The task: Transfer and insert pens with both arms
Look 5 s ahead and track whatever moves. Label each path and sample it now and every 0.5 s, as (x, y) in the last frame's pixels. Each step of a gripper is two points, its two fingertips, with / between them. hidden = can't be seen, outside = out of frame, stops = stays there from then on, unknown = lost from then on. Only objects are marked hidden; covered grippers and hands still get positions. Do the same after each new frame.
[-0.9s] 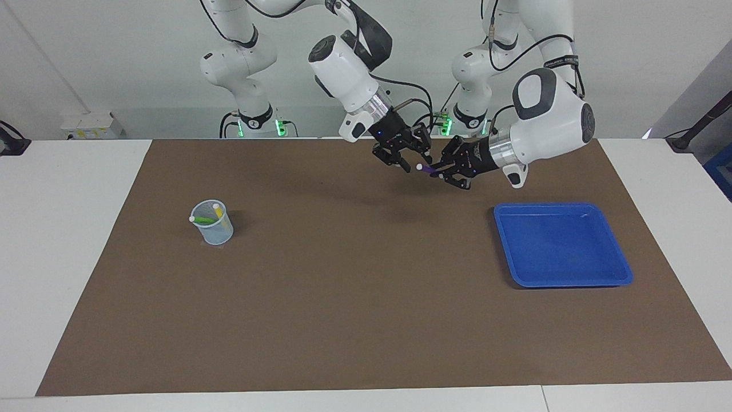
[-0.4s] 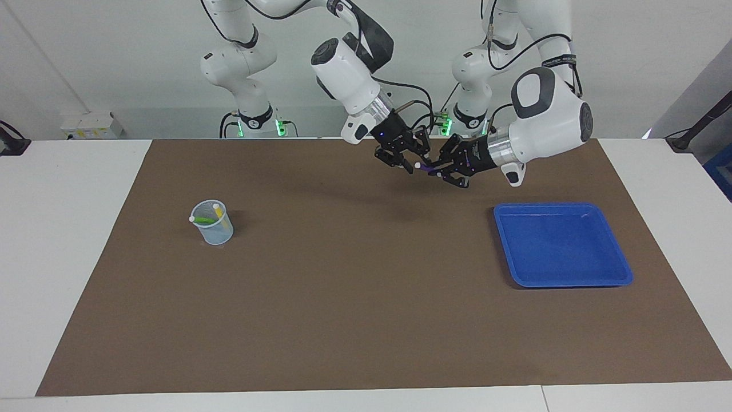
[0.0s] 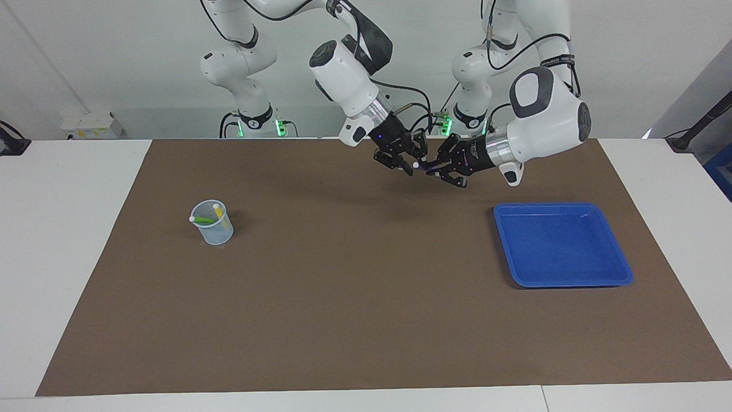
purple pen: (430, 168) (428, 169) (425, 174) (377, 188) (304, 187) (217, 193) (210, 203) (208, 212) (211, 221) stops
robot's left gripper: (429, 174)/(428, 168) (427, 174)/(426, 168) (427, 179)/(424, 161) (437, 186)/(432, 153) (465, 189)/(466, 162) (496, 183)/(509, 165) (531, 182)/(554, 170) (549, 183)/(577, 173) (553, 178)/(584, 170) (568, 168)/(604, 164) (563, 169)/(599, 166)
robot's right gripper: (412, 174)/(428, 167) (420, 171)/(426, 169) (415, 176)/(421, 173) (374, 193)/(380, 191) (293, 192)/(300, 190) (217, 202)/(224, 199) (205, 206)/(211, 202) (204, 214)/(210, 211) (202, 218)/(215, 211) (191, 209)/(224, 191) (192, 201)/(226, 183)

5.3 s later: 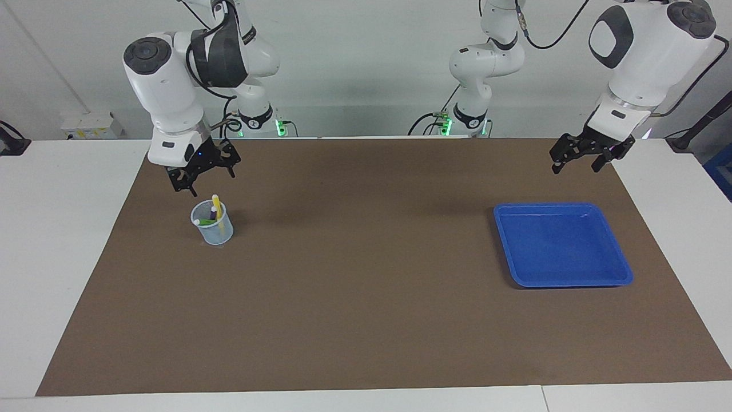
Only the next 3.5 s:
robot's right gripper: (196, 194)/(231, 177) (199, 187)/(238, 175) (200, 191)/(239, 179) (200, 184)/(240, 176) (196, 184)/(236, 177) (189, 182)/(230, 176) (179, 179)/(221, 174) (163, 178)/(205, 176)

